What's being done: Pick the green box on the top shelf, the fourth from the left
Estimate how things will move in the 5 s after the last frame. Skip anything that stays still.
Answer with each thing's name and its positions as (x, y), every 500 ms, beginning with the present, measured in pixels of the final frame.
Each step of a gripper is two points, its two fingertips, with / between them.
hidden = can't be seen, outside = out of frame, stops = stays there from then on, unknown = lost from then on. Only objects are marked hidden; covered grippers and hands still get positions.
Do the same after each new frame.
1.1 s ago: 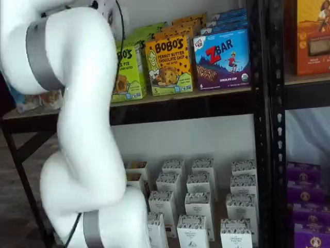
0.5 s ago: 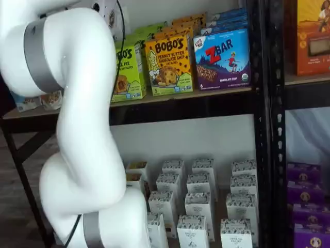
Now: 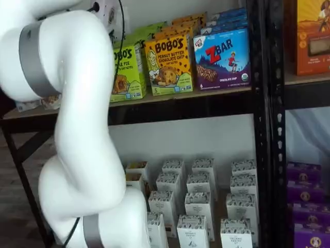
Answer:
robot gripper: (110, 65)/(113, 60) (113, 60)/(116, 56) (117, 57)/(120, 53) (120, 58)/(122, 54) (122, 59)/(124, 55) (124, 62)/(126, 57) (125, 64)/(127, 60) (126, 66)/(128, 61) stops

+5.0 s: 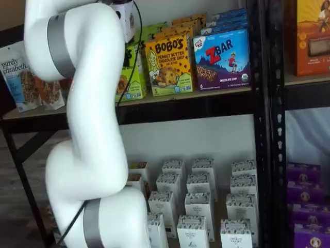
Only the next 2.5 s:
green Bobo's box: (123, 73) (123, 72) (123, 71) (120, 71) (116, 73) (114, 76)
robot gripper: (126, 66)/(128, 63) (126, 66)/(127, 64) (125, 65)/(127, 63) (122, 65)/(124, 62) (117, 66)/(119, 64) (114, 69)/(117, 66)

